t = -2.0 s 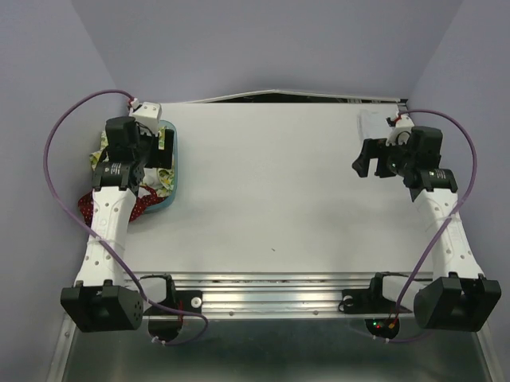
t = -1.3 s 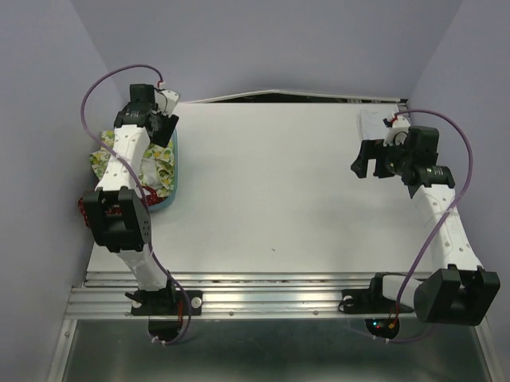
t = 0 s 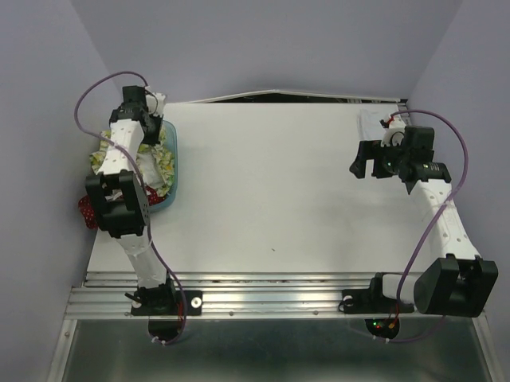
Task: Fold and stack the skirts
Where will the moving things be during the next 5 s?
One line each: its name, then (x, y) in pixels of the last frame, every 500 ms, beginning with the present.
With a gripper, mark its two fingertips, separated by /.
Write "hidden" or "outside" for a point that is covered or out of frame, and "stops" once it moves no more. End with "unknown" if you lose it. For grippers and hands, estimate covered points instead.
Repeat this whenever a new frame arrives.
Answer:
lemon-print skirt: (137, 160) (151, 105) (192, 111) (225, 116) (262, 138) (286, 181) (286, 181) (286, 181) (285, 180) (281, 176) (280, 170)
robot's left gripper: (154, 143)/(154, 143) (143, 63)/(143, 63) (234, 118)/(234, 118) (259, 110)/(259, 110) (303, 155)/(303, 155) (277, 165)/(293, 185) (237, 178)/(248, 196) (213, 174)/(230, 183) (216, 195)/(233, 200) (223, 202)/(238, 205) (228, 198)/(242, 199)
robot's right gripper: (351, 167)/(375, 165) (350, 167)/(374, 165) (347, 163)/(370, 161) (349, 150)/(372, 148) (351, 150)/(374, 148) (351, 173)/(371, 170) (331, 214)/(343, 211) (321, 204)/(331, 204) (322, 218)/(323, 218) (316, 187)/(316, 187) (311, 147)/(311, 147)

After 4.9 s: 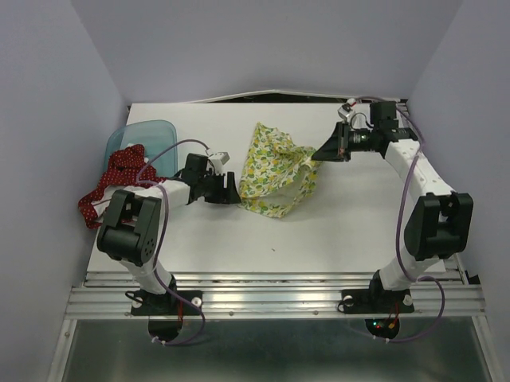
lemon-print skirt: (277, 171) (286, 168) (294, 165) (292, 152) (287, 137) (287, 137) (281, 188) (280, 206) (280, 201) stops
robot's left gripper: (226, 199)/(241, 200) (240, 199)/(254, 200) (249, 206)/(262, 207) (259, 195)/(261, 195) (229, 122)/(229, 122) (210, 110)/(210, 110) (193, 148)/(193, 148) (218, 142)/(229, 147) (207, 128)/(227, 135) (222, 152)/(237, 157) (231, 152)/(234, 152)
robot's right gripper: (312, 157)/(312, 157) (311, 129)/(311, 129) (312, 123)/(312, 123) (314, 121)/(314, 121) (346, 97)/(346, 97) (349, 109)/(349, 109) (357, 150)/(357, 150) (344, 153)/(348, 166) (351, 121)/(359, 129) (320, 145)/(331, 147) (324, 150)/(326, 151)

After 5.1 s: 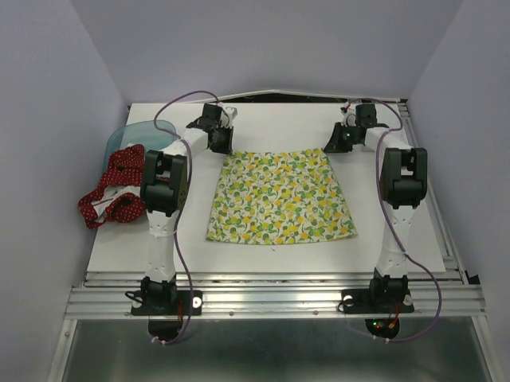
lemon-print skirt: (279, 198) (277, 196) (261, 195) (264, 205) (264, 205) (262, 206) (268, 199) (271, 199) (272, 204) (275, 201) (277, 204)
robot's left gripper: (230, 152)/(231, 153) (226, 152)/(227, 152) (230, 137)/(231, 137) (247, 130)/(262, 141) (220, 130)/(235, 137) (232, 183)/(241, 187) (249, 149)/(258, 155) (250, 153)/(264, 161) (238, 172)/(249, 178) (246, 173)/(256, 178) (245, 180)/(254, 186)
robot's right gripper: (325, 151)/(326, 151) (317, 145)/(325, 148) (326, 166)/(326, 166) (330, 186)/(341, 188) (325, 162)/(327, 162) (330, 204)/(330, 204) (331, 219)/(331, 219) (317, 174)/(317, 174) (317, 211)/(317, 211) (311, 231)/(311, 231) (305, 245)/(305, 245)

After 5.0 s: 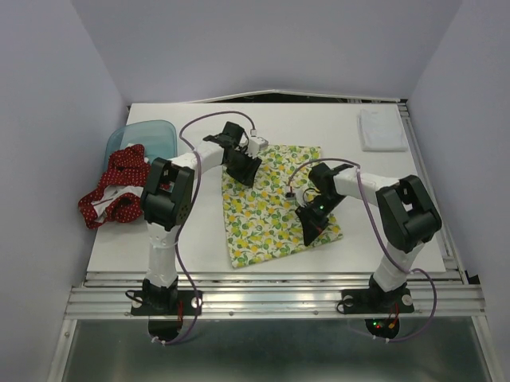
lemon-print skirt: (277, 205) (277, 206) (275, 206) (266, 209) (265, 209) (265, 209) (265, 209) (265, 209) (266, 208) (266, 205) (269, 176)
robot's left gripper: (245, 181)/(253, 187) (244, 183)/(253, 190) (242, 179)/(251, 187) (242, 178)/(250, 186) (239, 125)/(250, 140) (242, 118)/(247, 131) (246, 124)/(250, 137) (244, 136)/(247, 148) (244, 145)/(244, 146) (242, 143)/(242, 143) (237, 116)/(237, 116)
robot's right gripper: (305, 245)/(305, 245) (303, 211)/(303, 211) (311, 207)/(311, 207) (304, 224)/(304, 224) (298, 180)/(308, 171) (314, 164)/(322, 160) (313, 170)/(319, 166) (313, 170)/(319, 166) (319, 168)/(323, 166) (322, 164)/(322, 164) (327, 140)/(327, 140)

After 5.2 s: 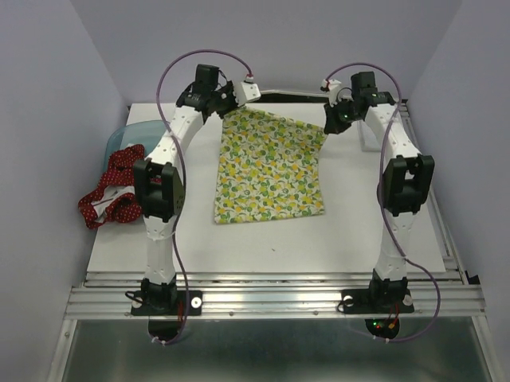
lemon-print skirt: (269, 166) (268, 181) (266, 184) (266, 188) (264, 193) (265, 193) (266, 192) (268, 190) (271, 191) (272, 193) (273, 199)
robot's left gripper: (235, 105)/(235, 105) (227, 169)/(227, 169) (226, 183)/(226, 183) (220, 167)/(220, 167) (218, 210)/(218, 210) (215, 193)/(219, 207) (222, 194)/(226, 199) (233, 185)/(236, 187) (235, 147)/(242, 153) (243, 174)/(249, 177) (250, 189)/(252, 190)
robot's right gripper: (328, 132)/(328, 132) (324, 178)/(324, 178) (320, 188)/(320, 188) (322, 174)/(322, 174) (315, 213)/(315, 213) (312, 203)/(319, 194) (307, 202)/(311, 199) (309, 216)/(312, 213) (270, 213)/(275, 208) (285, 189)/(290, 187) (289, 222)/(292, 222)

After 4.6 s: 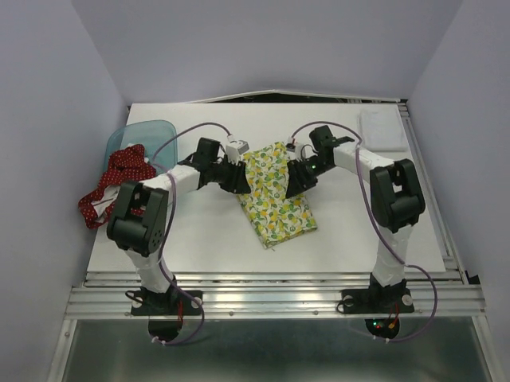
lemon-print skirt: (273, 193) (273, 201) (273, 202) (275, 199) (278, 196) (279, 197) (278, 196) (279, 195) (286, 194) (292, 194) (295, 194)
robot's left gripper: (246, 188)/(251, 190) (248, 187)/(251, 188) (253, 174)/(256, 176) (260, 179)/(262, 179) (259, 184)/(261, 184) (260, 185)/(261, 184) (258, 184)/(259, 184) (260, 184)/(261, 184) (267, 183)/(268, 183) (273, 182)/(276, 182) (276, 180)/(277, 179)
robot's right gripper: (286, 197)/(291, 196) (287, 227)/(289, 228) (269, 178)/(271, 178) (287, 185)/(289, 186) (292, 177)/(295, 179) (296, 169)/(304, 167) (285, 235)/(290, 224) (285, 210)/(293, 199) (301, 186)/(310, 180) (313, 186)/(322, 180) (313, 187)/(322, 180)

